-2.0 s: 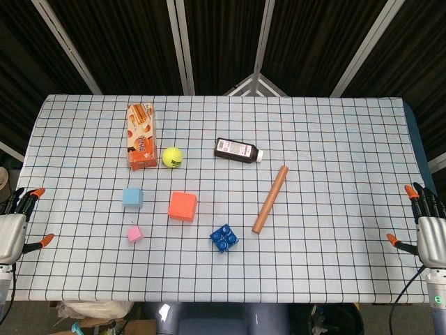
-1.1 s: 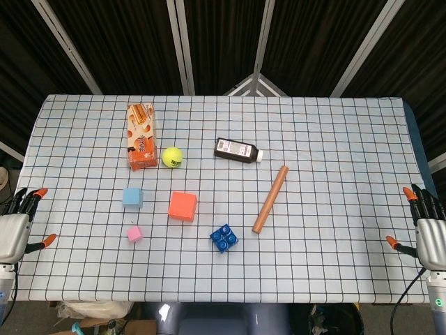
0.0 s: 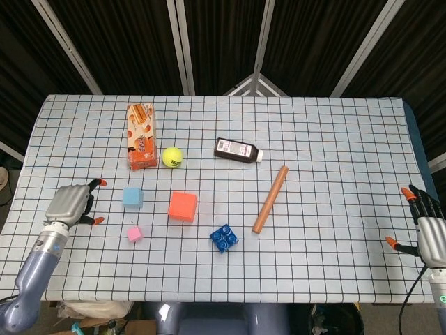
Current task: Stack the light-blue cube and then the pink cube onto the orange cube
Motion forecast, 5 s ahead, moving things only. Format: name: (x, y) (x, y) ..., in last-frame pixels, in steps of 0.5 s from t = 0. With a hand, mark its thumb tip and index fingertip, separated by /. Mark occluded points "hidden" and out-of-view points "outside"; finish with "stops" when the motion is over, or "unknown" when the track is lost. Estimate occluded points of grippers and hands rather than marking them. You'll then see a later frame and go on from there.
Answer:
light-blue cube: (133, 198) (133, 198) (133, 198) (133, 198) (133, 198) (136, 198) (146, 191) (167, 193) (177, 200) stops
left robot hand: (103, 218)/(106, 184) (118, 211)/(121, 179) (126, 208)/(128, 180) (130, 209)/(132, 184) (130, 207)/(132, 186) (134, 205)/(136, 186) (142, 201)/(145, 180) (162, 203)/(167, 181) (172, 209)/(179, 187) (175, 210)/(183, 188) (174, 210)/(182, 188)
right robot hand: (387, 237)/(402, 188) (387, 237)/(402, 188) (386, 238)/(400, 189) (385, 239)/(399, 190) (385, 239)/(399, 190) (385, 239)/(399, 191) (386, 240)/(400, 191) (389, 241)/(404, 190) (392, 240)/(410, 190) stops

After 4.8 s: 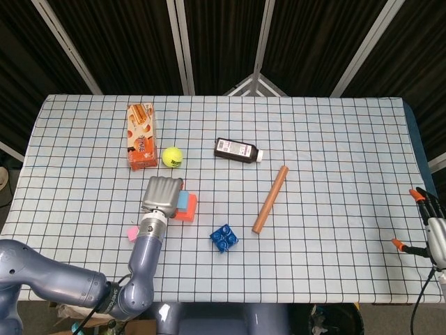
left robot hand: (174, 210)/(182, 188) (175, 211)/(183, 188) (173, 213)/(181, 182) (162, 217)/(171, 180) (129, 230)/(134, 196) (128, 242)/(132, 214) (122, 248)/(124, 221) (125, 249)/(126, 223) (133, 245)/(133, 219) (134, 243)/(134, 218) (130, 240)/(129, 214)

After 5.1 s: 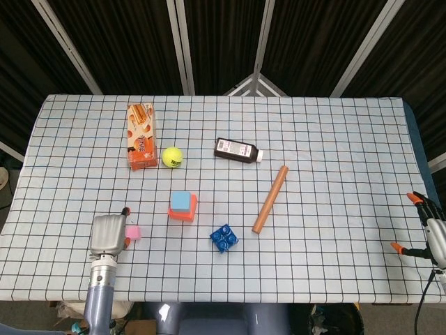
pink cube: (133, 233) (133, 233) (133, 233) (133, 233) (133, 233) (134, 233) (134, 233) (135, 231) (135, 220) (143, 200) (161, 191)
left robot hand: (129, 239)/(128, 214) (129, 238)/(128, 212) (130, 244)/(130, 218) (134, 248)/(136, 223) (132, 245)/(132, 224) (133, 243)/(133, 225) (133, 241)/(134, 225) (134, 238)/(135, 223) (134, 228)/(134, 213) (141, 209)/(142, 192) (159, 199)/(160, 183)

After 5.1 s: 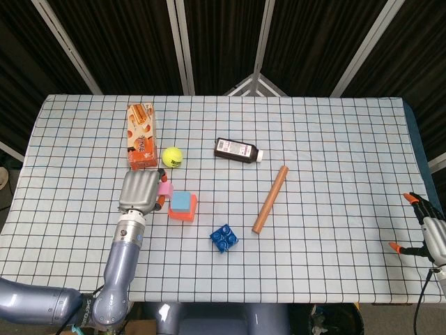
pink cube: (165, 190) (175, 195) stops
left robot hand: (163, 198)/(164, 181) (173, 202)/(176, 186) (175, 204)/(178, 188) (175, 205)/(179, 188) (176, 206)/(179, 189) (175, 209)/(179, 187) (169, 212)/(174, 178) (143, 213)/(141, 167) (94, 228)/(89, 182) (71, 238)/(67, 194) (66, 239)/(61, 195)

